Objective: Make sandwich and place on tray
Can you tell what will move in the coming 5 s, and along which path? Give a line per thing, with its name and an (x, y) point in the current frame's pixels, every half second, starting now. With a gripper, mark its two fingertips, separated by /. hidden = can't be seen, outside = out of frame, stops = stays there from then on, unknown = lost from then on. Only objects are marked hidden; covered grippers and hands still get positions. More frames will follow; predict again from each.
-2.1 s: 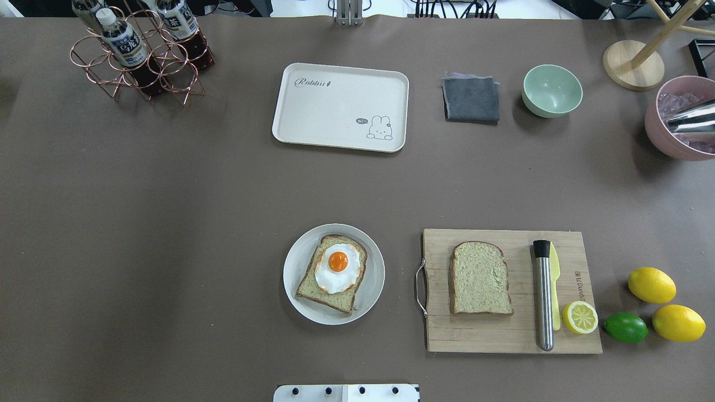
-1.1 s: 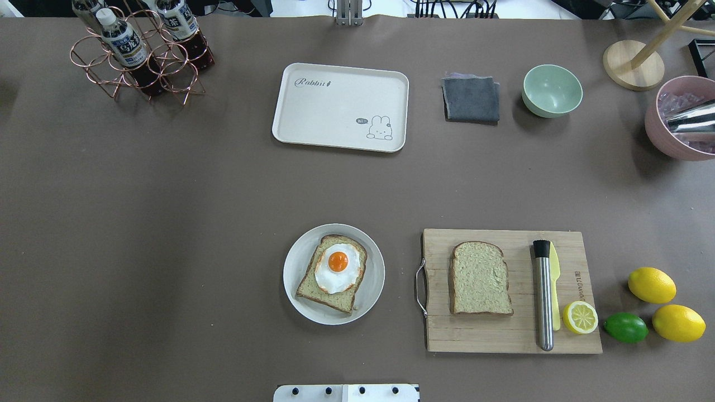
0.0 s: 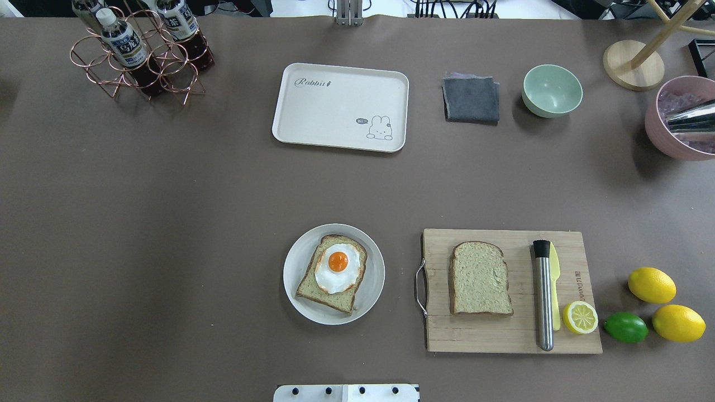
plain bread slice: (480, 279) (480, 279) (480, 279) (480, 279) (480, 279) (480, 279) (480, 279) (483, 279) (473, 278) (445, 272) (405, 270)
robot's right gripper: outside (680, 200)/outside (605, 217)/(645, 214) (548, 241)/(587, 242) (489, 259)/(526, 264) (483, 270)/(519, 275) (483, 276)/(515, 280) (485, 282)/(506, 284) (487, 282)/(493, 283) (463, 275)/(467, 276) (423, 268)/(426, 268)

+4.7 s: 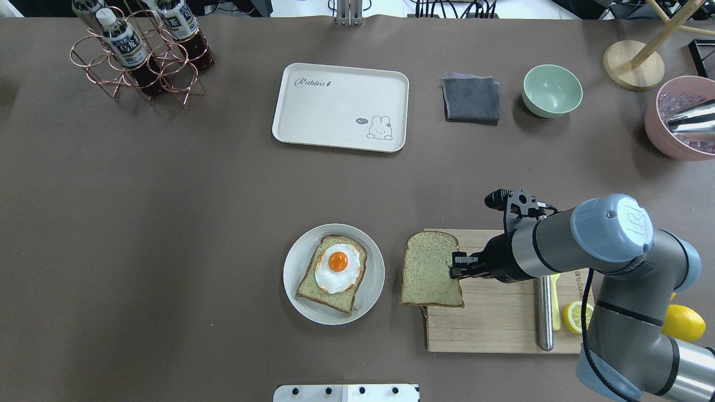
plain bread slice: (432, 269) (382, 270) (352, 273) (337, 272) (332, 269) stops
robot's left gripper: outside outside outside outside outside outside outside outside outside outside outside/(28, 151)
robot's right gripper: (444, 271)/(448, 271) (403, 271)/(405, 271) (367, 279)/(369, 279) (358, 275)/(360, 276) (352, 272)/(354, 273) (349, 272)/(351, 273) (349, 271)/(351, 272) (349, 270)/(353, 272) (339, 263)/(370, 276) (363, 236)/(400, 256) (411, 211)/(449, 229)

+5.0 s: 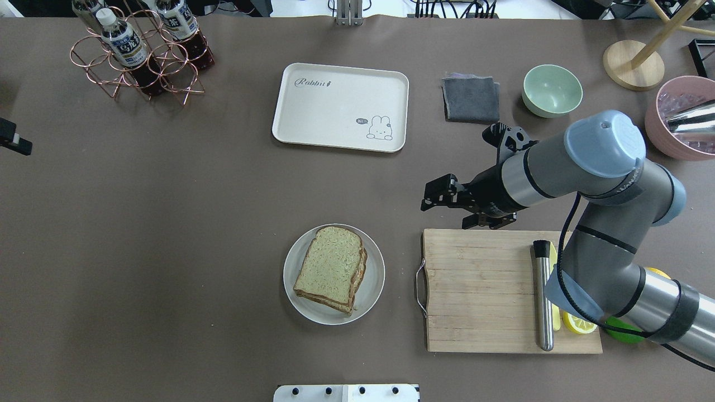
plain bread slice: (330, 266) (330, 266) (330, 266) (330, 266) (330, 266) (330, 266) (330, 266) (330, 266) (330, 266) (333, 266) (337, 249)
round white plate: (334, 274) (334, 274) (334, 274) (334, 274) (334, 274) (334, 274) (334, 274) (334, 274) (334, 274) (337, 273) (340, 256)
bread slice with egg: (333, 274) (333, 274) (333, 274) (333, 274) (333, 274) (333, 274) (333, 274) (333, 274) (333, 274) (336, 274) (339, 257)
robot's left gripper: outside/(36, 152) (122, 186)/(164, 182) (203, 217)/(243, 218) (249, 225)/(279, 229) (267, 240)/(290, 246) (275, 252)/(296, 258) (278, 259)/(296, 264) (282, 262)/(296, 266) (286, 263)/(293, 265) (292, 264)/(293, 264) (295, 253)/(296, 253)
robot's right gripper: (415, 209)/(452, 227) (485, 200)/(522, 211) (544, 199)/(580, 206) (565, 204)/(601, 210) stops

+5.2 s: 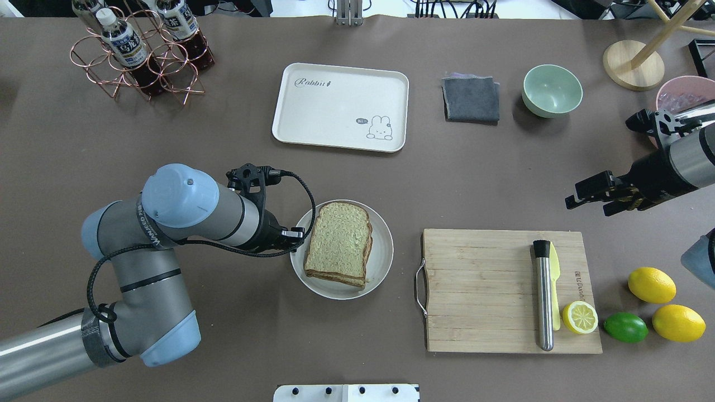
plain bread slice: (338, 241) (335, 220) (332, 170) (334, 104) (320, 91) (329, 93) (337, 95) stops
round white plate: (342, 249) (338, 229) (334, 180) (334, 115) (320, 102) (329, 104) (337, 106) stops
bread slice with egg: (340, 249) (337, 229) (333, 180) (335, 114) (321, 101) (329, 102) (337, 104) stops
robot's left gripper: (294, 247)/(295, 247) (286, 221)/(287, 221) (294, 167)/(295, 167) (286, 113)/(287, 113) (280, 102)/(281, 102) (296, 104)/(298, 103) (302, 110)/(303, 110) (294, 111)/(308, 108) (266, 124)/(300, 111) (206, 152)/(246, 138) (166, 156)/(210, 151)
robot's right gripper: (567, 205)/(603, 211) (568, 205)/(605, 211) (579, 210)/(616, 216) (584, 209)/(620, 215) (586, 204)/(622, 211) (588, 200)/(625, 208) (588, 200)/(624, 207) (585, 202)/(622, 209) (583, 205)/(619, 212) (586, 207)/(622, 213) (609, 197)/(646, 198)

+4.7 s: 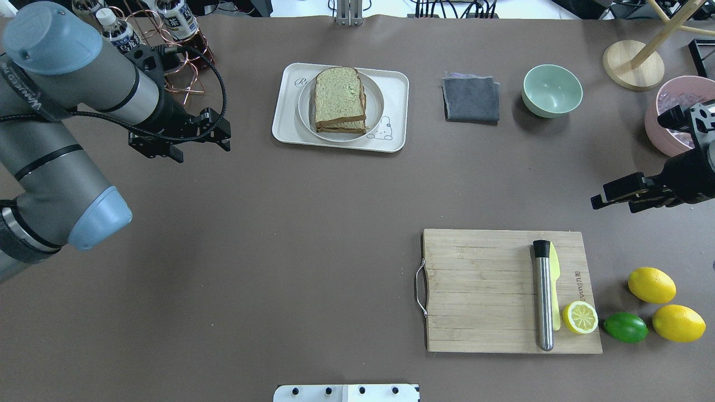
robot's left gripper: (186, 157)/(228, 147) (129, 146)/(175, 147) (10, 115)/(59, 130) outside outside outside outside outside outside outside outside
robot's right gripper: (590, 206)/(626, 210) (635, 186)/(673, 186) (690, 179)/outside outside outside outside outside outside outside outside outside

